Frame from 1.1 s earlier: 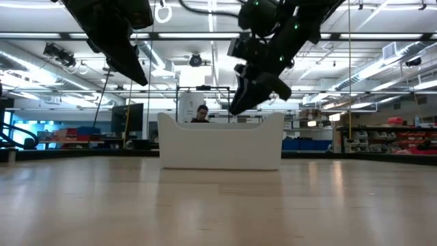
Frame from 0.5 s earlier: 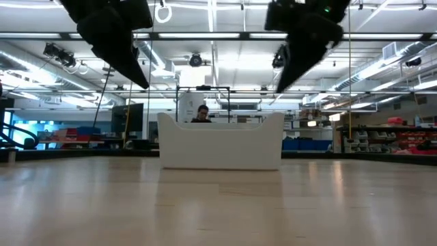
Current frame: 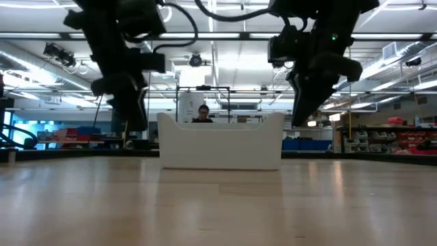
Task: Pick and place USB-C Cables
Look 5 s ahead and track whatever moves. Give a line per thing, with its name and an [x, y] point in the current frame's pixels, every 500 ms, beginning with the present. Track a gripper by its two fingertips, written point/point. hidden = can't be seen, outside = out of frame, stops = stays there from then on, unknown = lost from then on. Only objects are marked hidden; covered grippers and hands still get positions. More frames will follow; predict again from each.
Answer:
robot's left gripper: [148, 125]/[146, 127] [162, 135]/[162, 135] [162, 133]/[162, 133] [164, 132]/[164, 132] [164, 133]/[164, 133] [165, 133]/[164, 133] [165, 133]/[164, 133] [162, 134]/[162, 134] [145, 141]/[144, 142] [139, 103]/[139, 103] [137, 46]/[137, 46]
robot's right gripper: [296, 126]/[295, 125] [277, 124]/[277, 124] [276, 125]/[276, 125] [275, 125]/[275, 125] [276, 125]/[276, 125] [277, 125]/[277, 125] [277, 125]/[277, 125] [277, 125]/[277, 124] [291, 130]/[290, 129] [290, 101]/[290, 101] [312, 67]/[311, 68]

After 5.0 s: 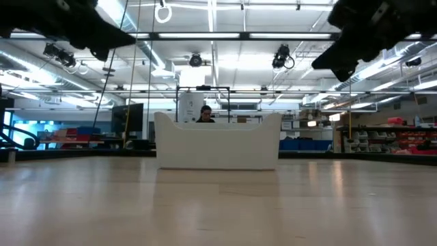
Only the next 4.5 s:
robot's left gripper: [137, 46]/[137, 46] [118, 33]/[118, 32] [105, 26]/[105, 26] [102, 40]/[102, 39] [86, 21]/[86, 21] [91, 26]/[91, 25] stops
robot's right gripper: [312, 67]/[311, 68] [327, 49]/[326, 50] [340, 49]/[340, 50] [347, 60]/[346, 61] [351, 61]/[351, 61] stops

